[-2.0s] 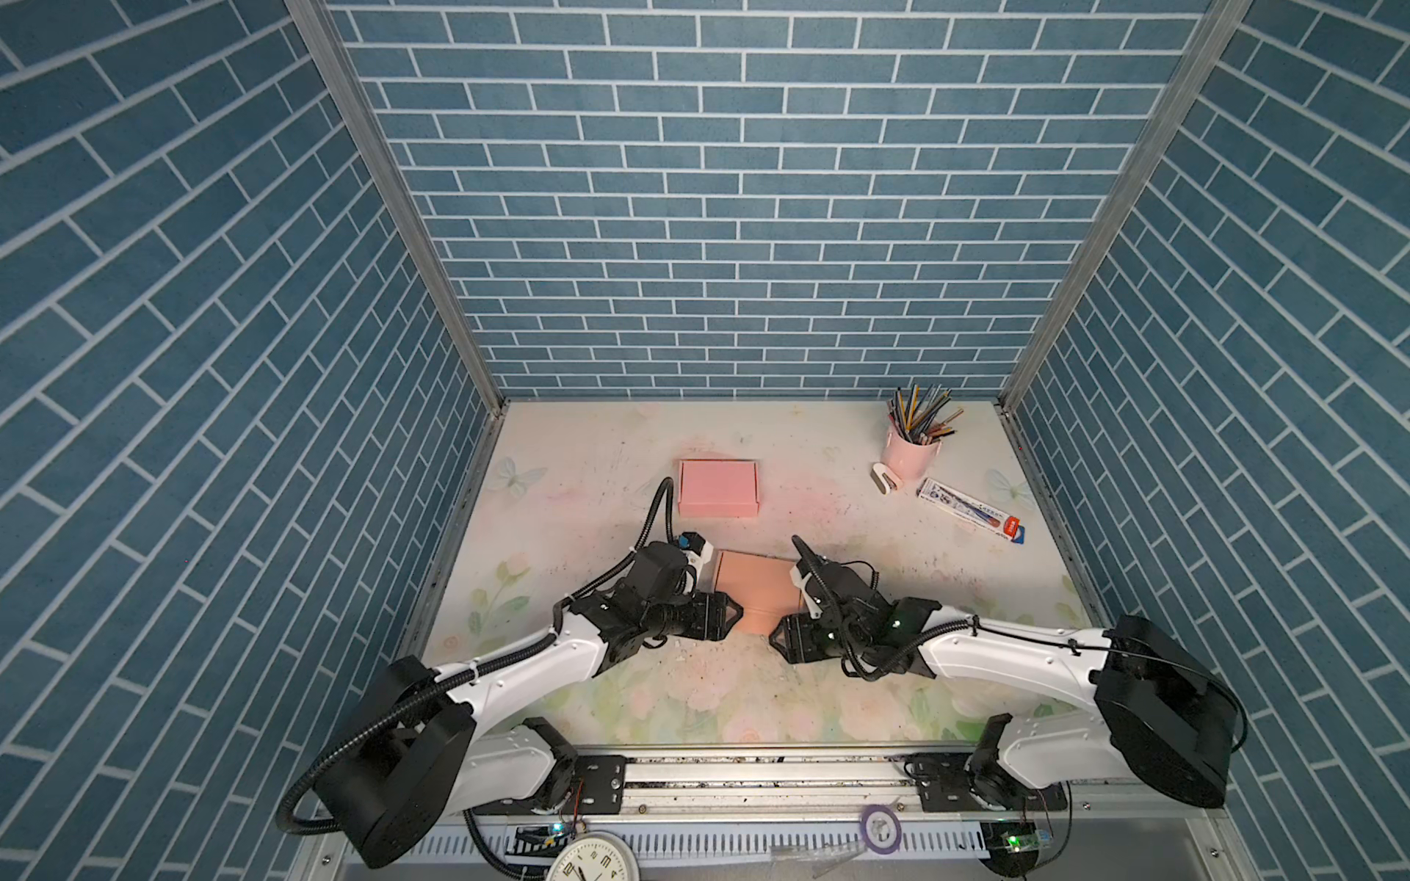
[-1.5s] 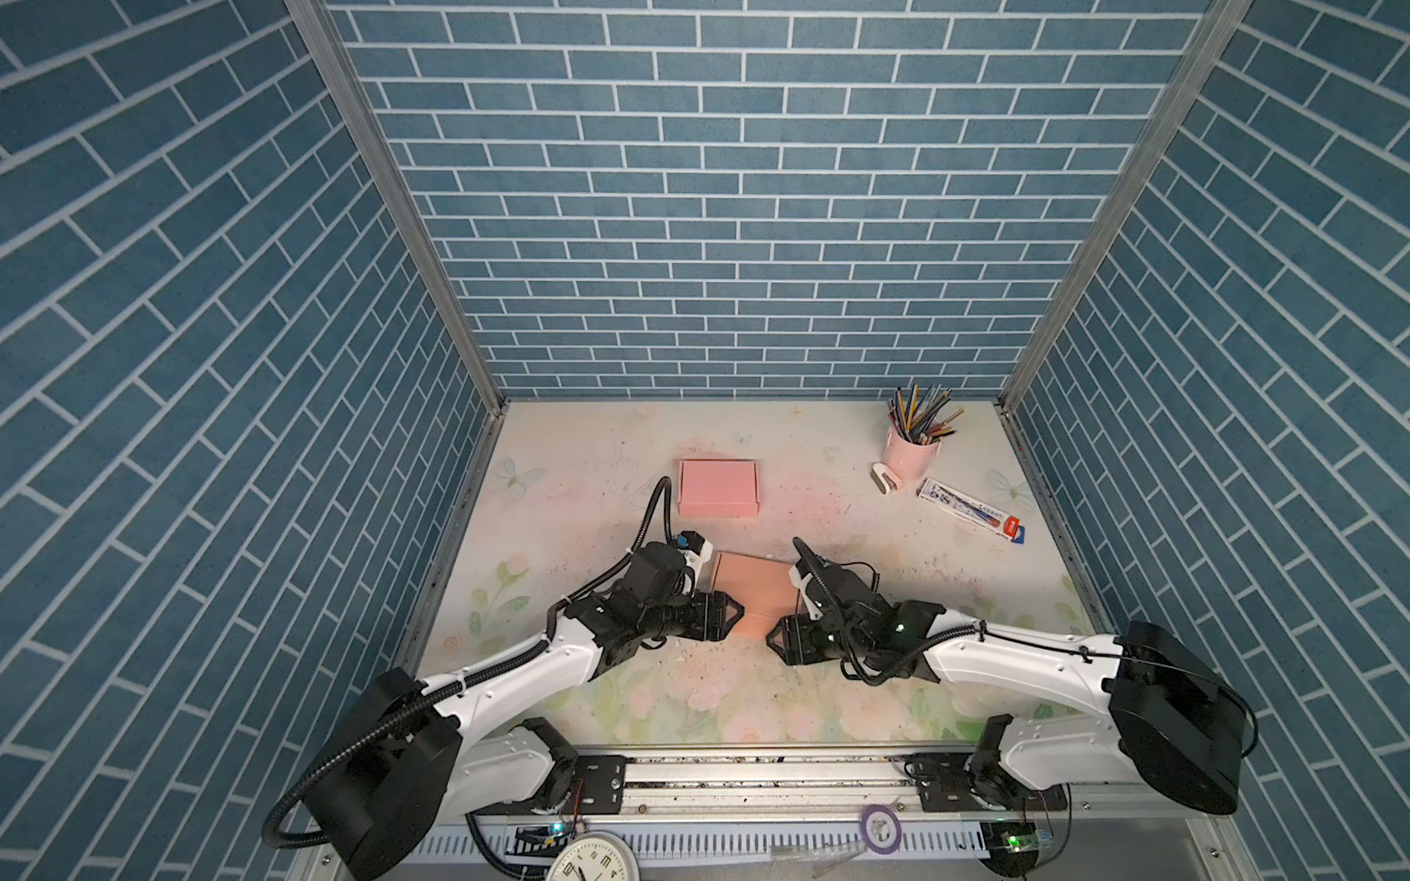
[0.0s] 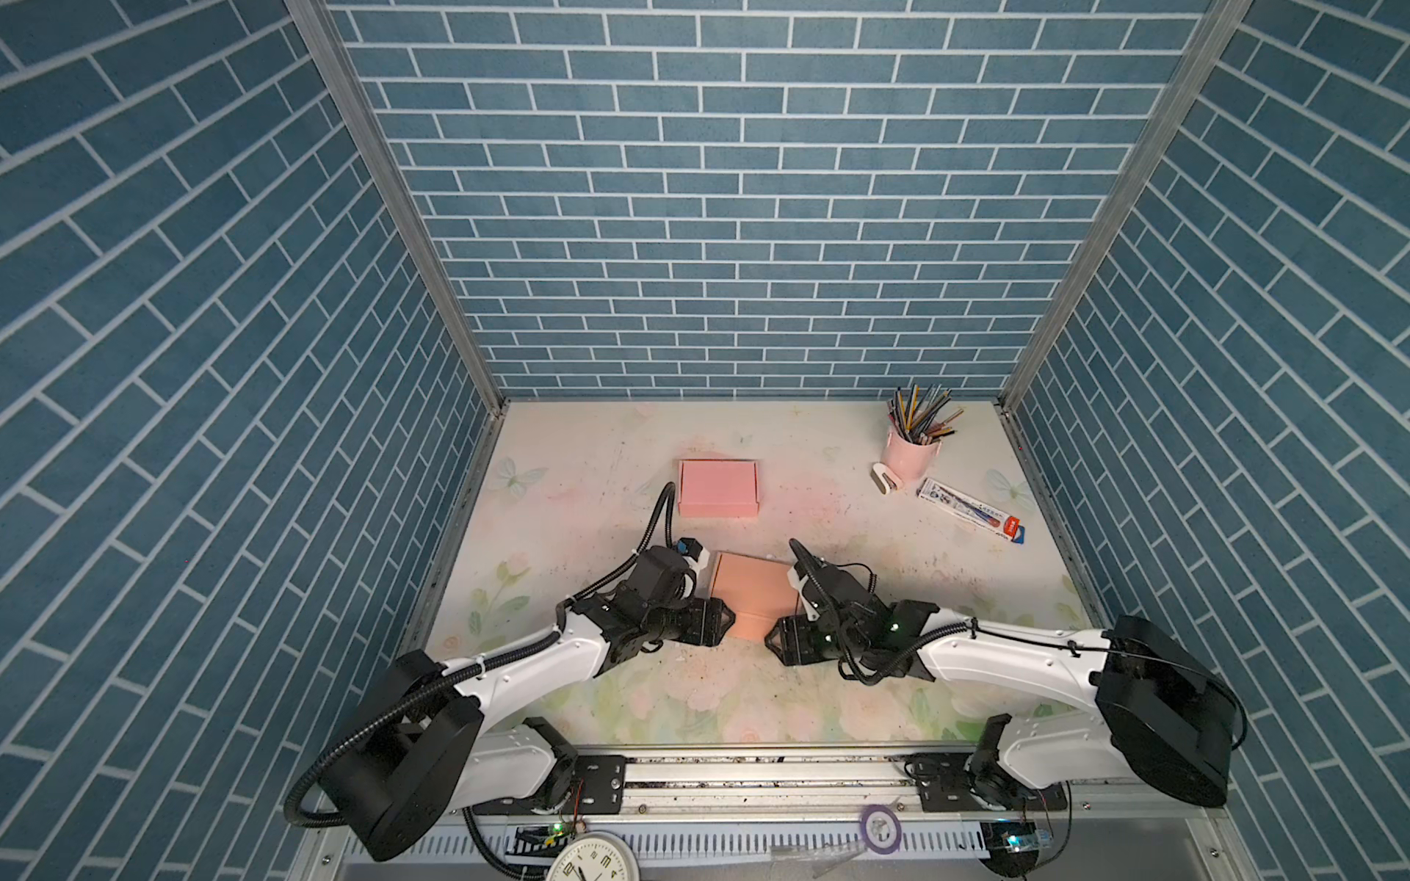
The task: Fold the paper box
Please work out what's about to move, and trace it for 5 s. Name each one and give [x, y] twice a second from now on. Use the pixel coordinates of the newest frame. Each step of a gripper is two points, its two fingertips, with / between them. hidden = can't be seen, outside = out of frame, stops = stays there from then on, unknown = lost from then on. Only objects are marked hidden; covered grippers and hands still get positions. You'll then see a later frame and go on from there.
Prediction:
robot's left gripper: [700, 613]/[734, 619] [706, 621]/[739, 627] [707, 628]/[740, 634] [707, 629]/[740, 635] [712, 633]/[744, 639] [711, 638]/[740, 642] [710, 637]/[737, 640] [707, 635]/[738, 640] [699, 630]/[731, 634] [696, 583]/[727, 587] [698, 593]/[728, 598]

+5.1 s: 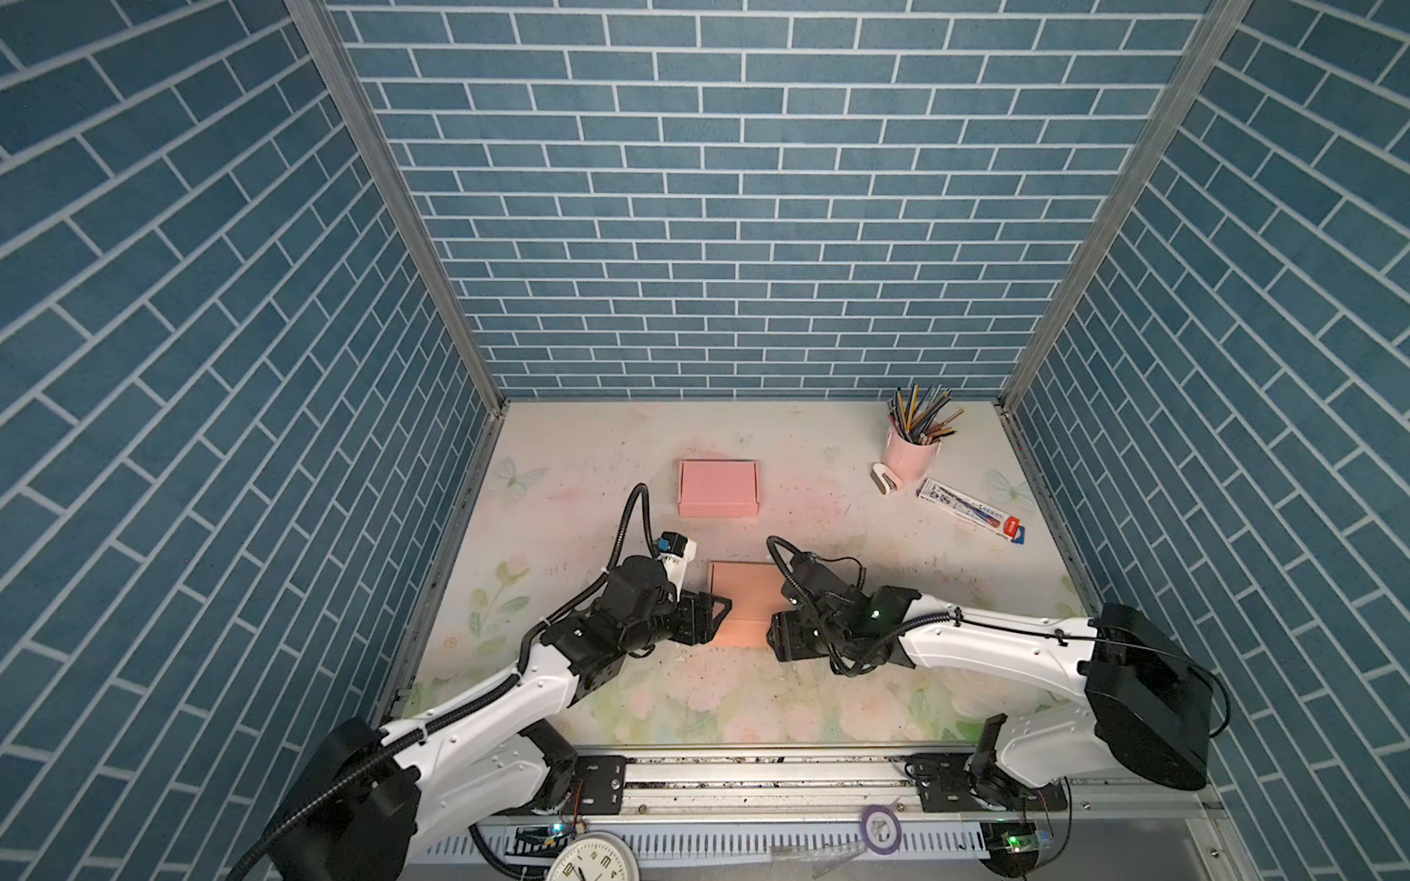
robot's left gripper: [699, 598]/[730, 604] [701, 628]/[730, 633] [710, 631]/[735, 636] [710, 634]/[735, 639] [702, 626]/[727, 631] [699, 607]/[724, 610] [704, 606]/[730, 610] [710, 612]/[736, 617] stops

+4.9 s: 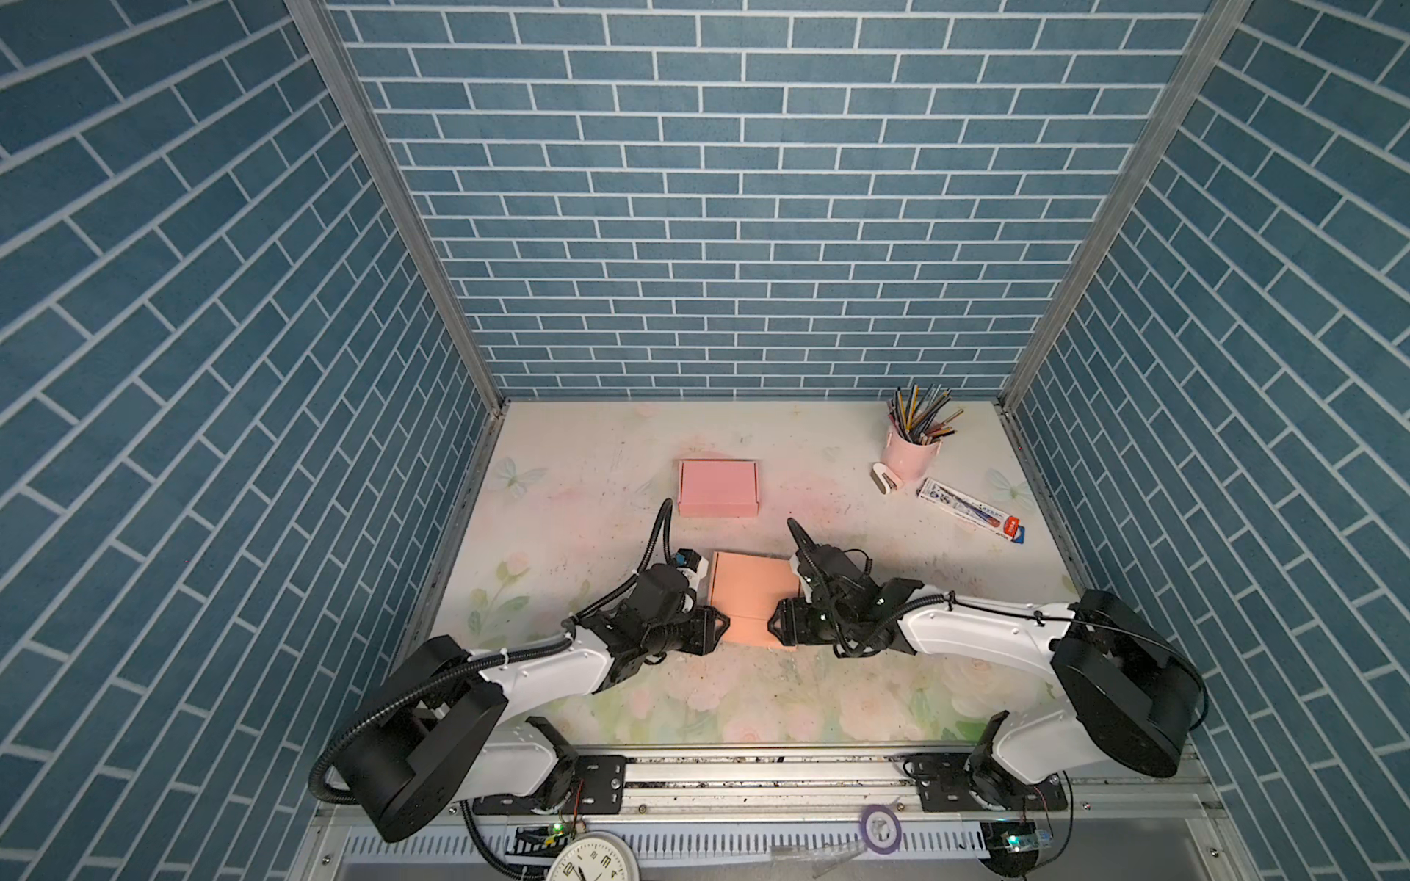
robot's right gripper: [769, 627]/[798, 626] [773, 623]/[805, 622] [787, 610]/[819, 609] [783, 568]/[814, 566] [776, 578]/[804, 576] [775, 606]/[804, 606] [780, 612]/[810, 611] [786, 630]/[817, 629] [780, 641]/[809, 639] stops

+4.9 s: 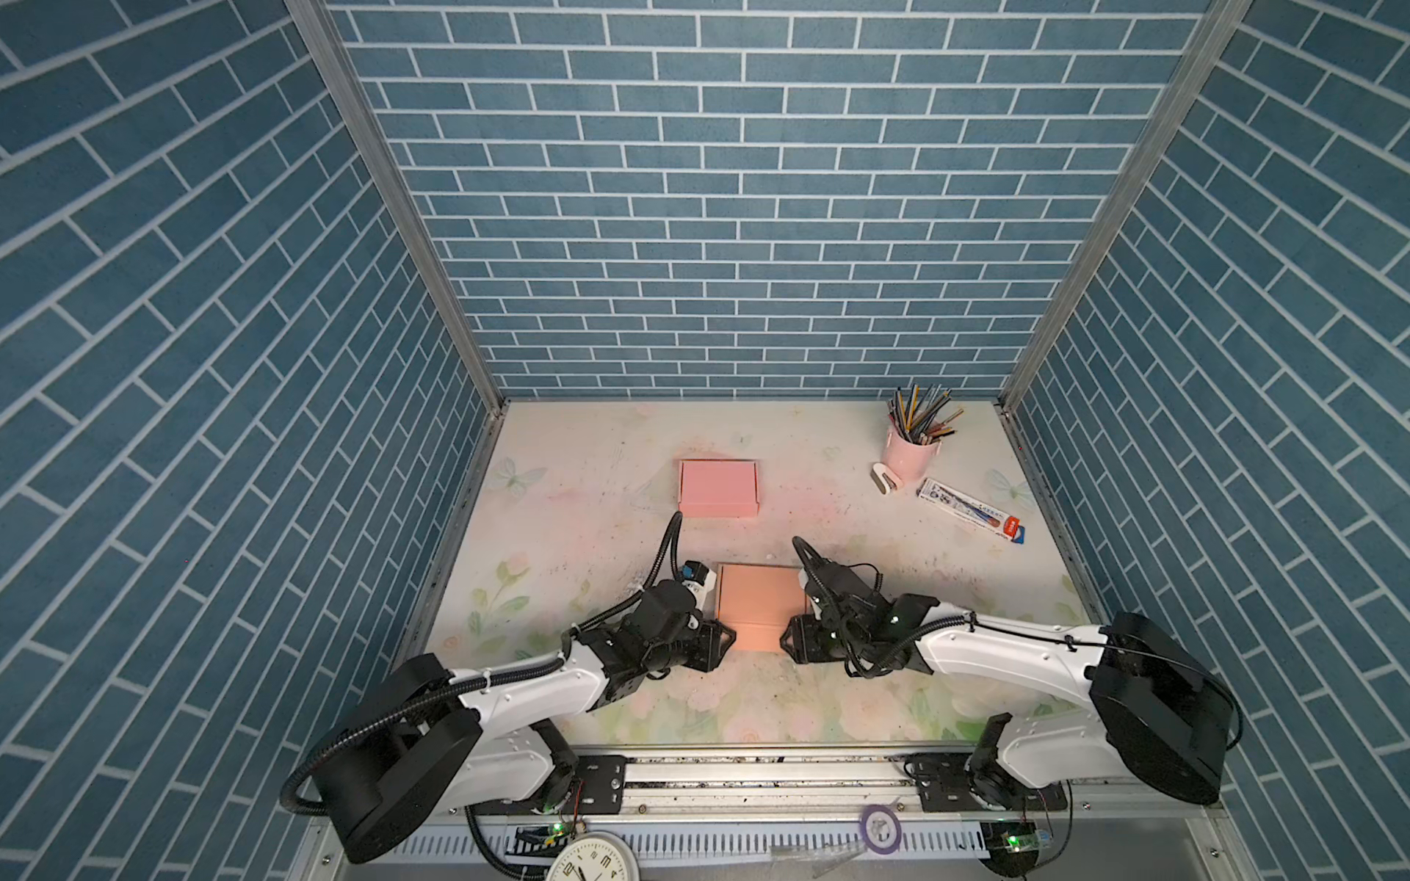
robot's left gripper: [717, 633]/[735, 637] [717, 633]/[734, 637] [717, 626]/[735, 630] [713, 600]/[732, 604] [718, 569]/[737, 571] [719, 566]/[738, 569] [716, 572]/[735, 574] [715, 579]/[735, 581] [699, 549]/[726, 549] [707, 559]/[735, 559] [729, 585]/[756, 588]
robot's right gripper: [782, 644]/[806, 642] [787, 643]/[807, 641] [789, 637]/[810, 636] [792, 635]/[812, 634] [792, 628]/[812, 626] [790, 620]/[810, 618] [792, 608]/[817, 606] [800, 607]/[825, 606] [806, 611]/[828, 610] [804, 613]/[820, 611] [802, 609]/[817, 608]

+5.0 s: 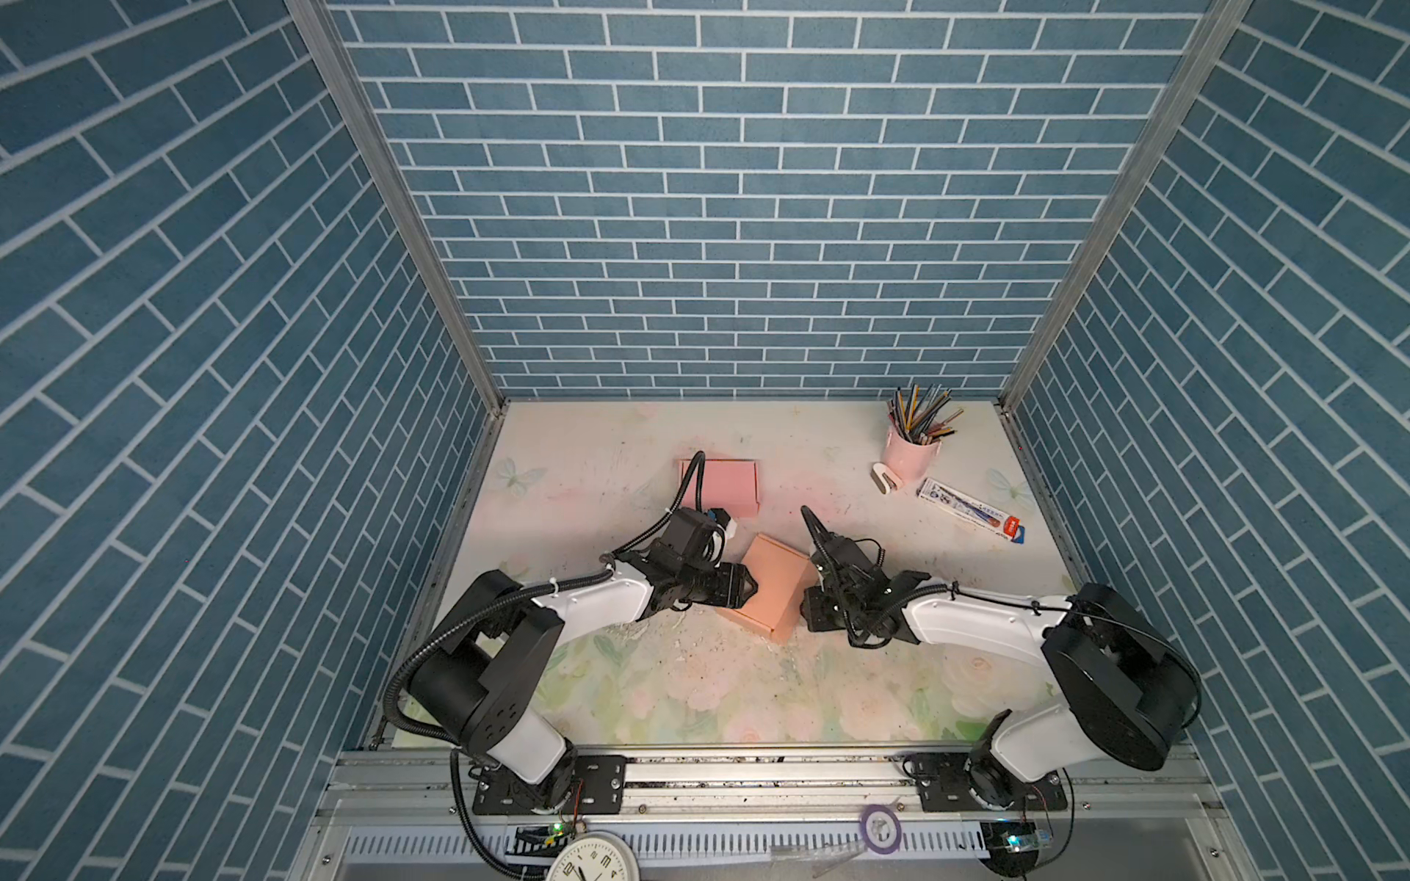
robot's left gripper: [729, 585]/[756, 588] [731, 605]/[756, 607] [731, 608]/[756, 610] [726, 616]/[750, 618] [706, 596]/[730, 595] [714, 576]/[739, 574] [719, 575]/[743, 573] [724, 571]/[748, 569] [725, 571]/[749, 569] [723, 570]/[747, 568] [713, 578]/[740, 576]
robot's right gripper: [802, 609]/[817, 608] [801, 609]/[815, 608] [793, 609]/[807, 608] [790, 614]/[803, 613] [802, 604]/[811, 604] [799, 577]/[807, 577] [794, 574]/[802, 574] [787, 571]/[794, 571] [783, 571]/[790, 571] [779, 570]/[787, 570] [800, 591]/[811, 590]

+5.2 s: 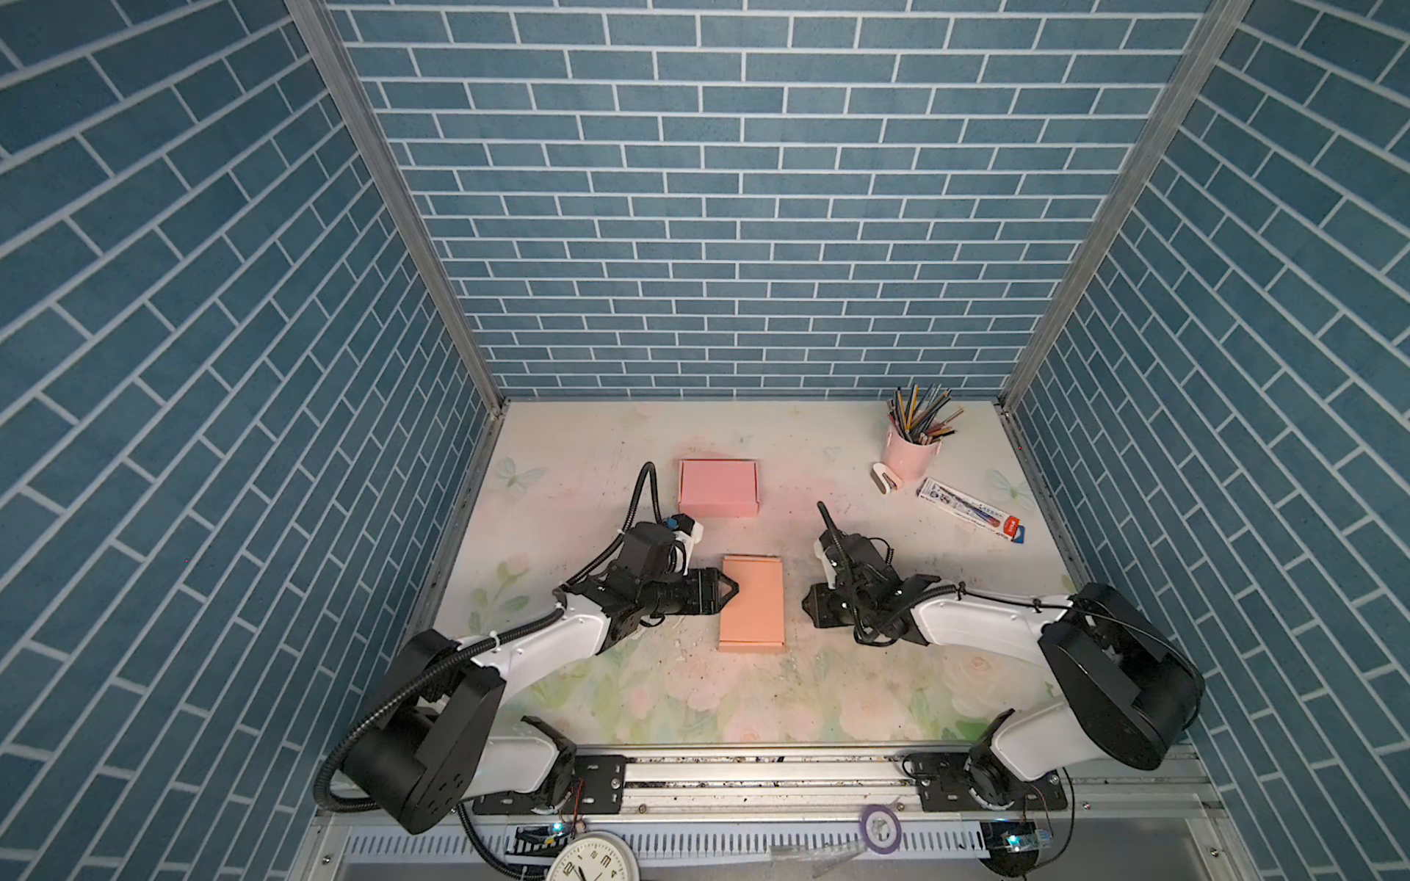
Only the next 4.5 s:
robot's left gripper: [710, 590]/[738, 589] [722, 621]/[751, 622] [725, 629]/[754, 629] [724, 627]/[754, 627] [710, 622]/[741, 624] [709, 637]/[744, 647] [730, 662]/[766, 682] [742, 675]/[778, 695] [744, 667]/[780, 682] [737, 652]/[772, 662]
robot's right gripper: [804, 606]/[814, 605] [791, 631]/[801, 630] [786, 632]/[795, 631] [785, 636]/[795, 635] [811, 635]/[827, 636] [808, 577]/[831, 578] [769, 543]/[793, 541] [757, 551]/[779, 549] [755, 554]/[775, 552] [761, 563]/[777, 561]

